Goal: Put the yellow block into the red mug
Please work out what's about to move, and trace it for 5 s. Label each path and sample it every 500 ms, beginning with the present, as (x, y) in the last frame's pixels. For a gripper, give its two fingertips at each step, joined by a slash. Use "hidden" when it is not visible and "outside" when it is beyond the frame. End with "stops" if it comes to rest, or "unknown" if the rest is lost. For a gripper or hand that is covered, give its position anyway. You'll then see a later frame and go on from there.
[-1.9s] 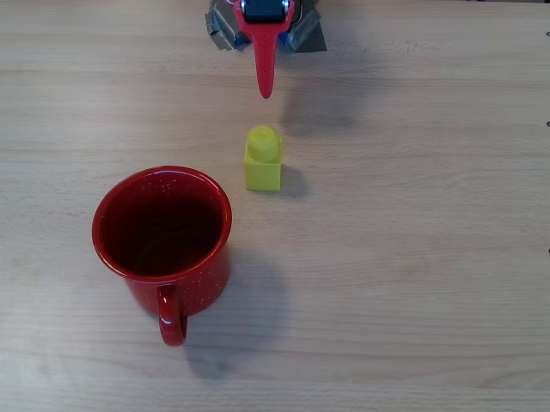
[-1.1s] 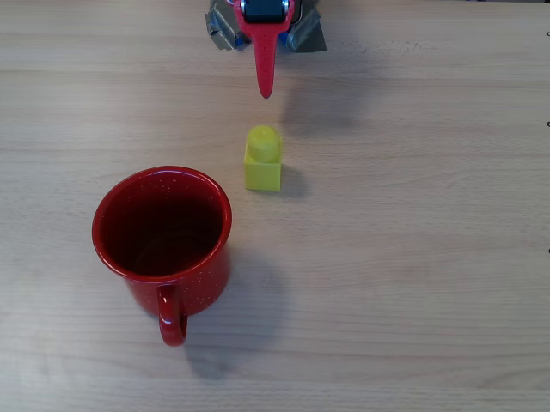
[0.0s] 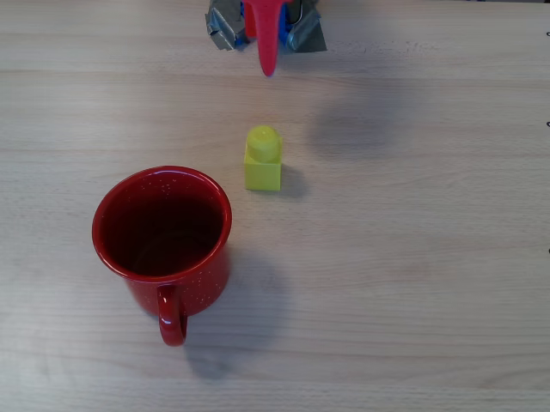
yellow block: (263, 158) (263, 158) (263, 158) (263, 158) (263, 158) (264, 158) (265, 157) (265, 145) (264, 113) (264, 80) (234, 89)
red and blue gripper: (268, 74)/(268, 74) (255, 81)/(260, 75) (250, 126)/(261, 98) (244, 156)/(261, 110) (243, 180)/(262, 132) (247, 184)/(262, 142) (251, 182)/(262, 148) (253, 170)/(262, 141) (252, 139)/(261, 112) (248, 110)/(258, 85) (212, 122)/(230, 96)

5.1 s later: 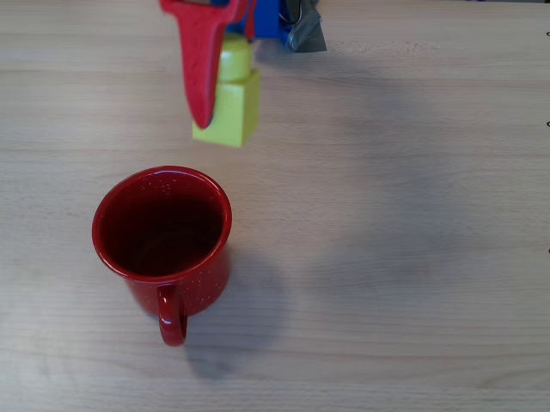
yellow block: (227, 93) (162, 173) (166, 211) (170, 248) (168, 252) stops
red and blue gripper: (203, 126)/(223, 100) (134, 203)/(166, 172) (113, 226)/(166, 183) (92, 249)/(167, 194) (92, 250)/(168, 195) (165, 203)/(173, 200) (177, 162)/(184, 161) (211, 110)/(215, 112) (256, 59)/(258, 64) (267, 61)/(267, 65) (269, 91)/(269, 92)

